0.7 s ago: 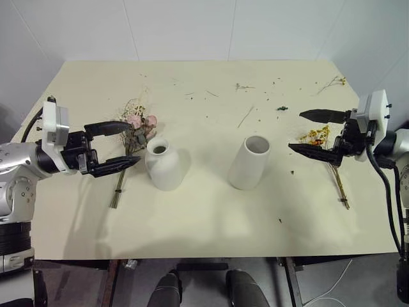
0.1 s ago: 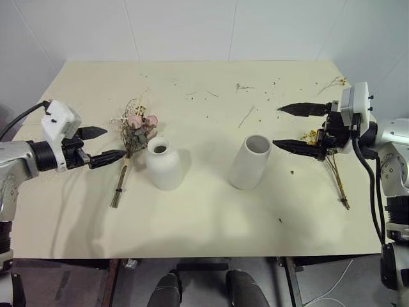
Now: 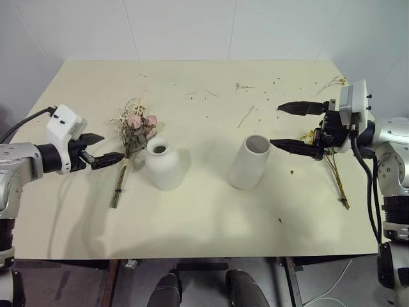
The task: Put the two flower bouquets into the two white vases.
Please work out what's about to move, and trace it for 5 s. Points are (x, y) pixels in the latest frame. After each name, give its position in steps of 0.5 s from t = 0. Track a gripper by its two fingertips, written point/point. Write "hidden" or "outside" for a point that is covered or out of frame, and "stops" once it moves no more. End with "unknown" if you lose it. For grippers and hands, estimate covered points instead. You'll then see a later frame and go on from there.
pink rose bouquet: (134, 138) (133, 138) (133, 138) (132, 129) (128, 90) (125, 51) (148, 57) (175, 85) (166, 89) stops
yellow flower bouquet: (327, 156) (327, 156) (327, 156) (327, 156) (328, 157) (329, 158) (330, 159) (330, 159) (328, 157) (327, 156) (323, 139)
left gripper: (105, 138)/(125, 155) (110, 151)/(123, 163) (115, 164)/(122, 170) (121, 166)/(125, 169) (136, 141)/(140, 144) (151, 116)/(155, 118) (160, 111)/(167, 120) (147, 117)/(159, 140) (140, 121)/(148, 151) stops
right gripper: (277, 108)/(269, 141) (278, 113)/(273, 148) (280, 117)/(277, 155) (280, 121)/(277, 160) (281, 119)/(276, 156) (282, 116)/(274, 152) (284, 114)/(274, 149) (299, 110)/(285, 139) (341, 135)/(321, 151) (347, 163)/(334, 170) (327, 158)/(322, 161)

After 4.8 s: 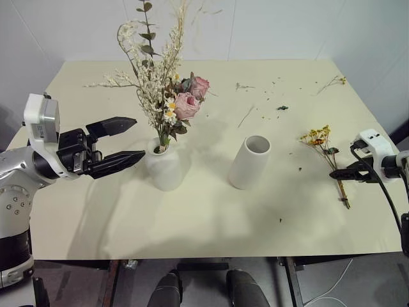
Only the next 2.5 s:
yellow flower bouquet: (327, 156) (317, 113) (307, 70) (286, 44) (277, 54) (254, 112)
left gripper: (137, 121)/(146, 153) (143, 121)/(153, 152) (149, 121)/(160, 151) (152, 123)/(164, 153) (153, 130)/(162, 166) (153, 131)/(163, 166)
right gripper: (334, 172)/(329, 175) (316, 137)/(312, 140) (299, 102)/(295, 105) (273, 82)/(270, 86) (267, 92)/(262, 96) (272, 96)/(256, 112)

